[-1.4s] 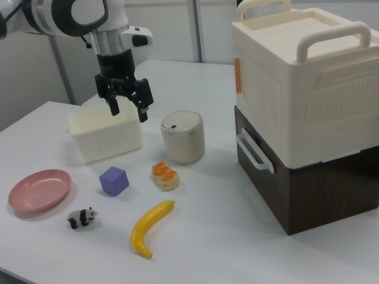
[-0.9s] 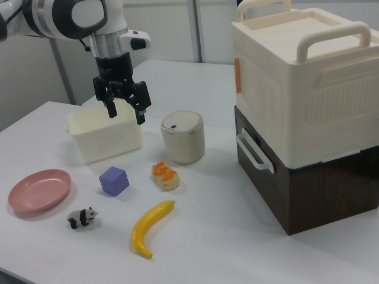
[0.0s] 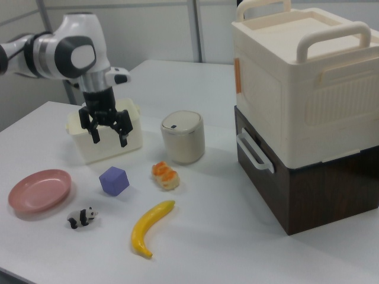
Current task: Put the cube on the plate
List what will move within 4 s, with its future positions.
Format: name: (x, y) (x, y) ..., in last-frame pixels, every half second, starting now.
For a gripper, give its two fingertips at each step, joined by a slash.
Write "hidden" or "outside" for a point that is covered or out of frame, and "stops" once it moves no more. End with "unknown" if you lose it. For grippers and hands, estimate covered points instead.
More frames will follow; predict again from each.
purple cube: (114, 181) (114, 181) (114, 181) (112, 181) (87, 174) (63, 173) (53, 182) (43, 190) (42, 191)
gripper: (125, 146)/(100, 143) (121, 168)/(99, 165) (121, 180)/(99, 177) (116, 182)/(105, 180) (95, 175)/(83, 174) (53, 174)/(39, 174) (48, 175)/(26, 178) (69, 146)/(46, 147) (120, 122)/(99, 121)

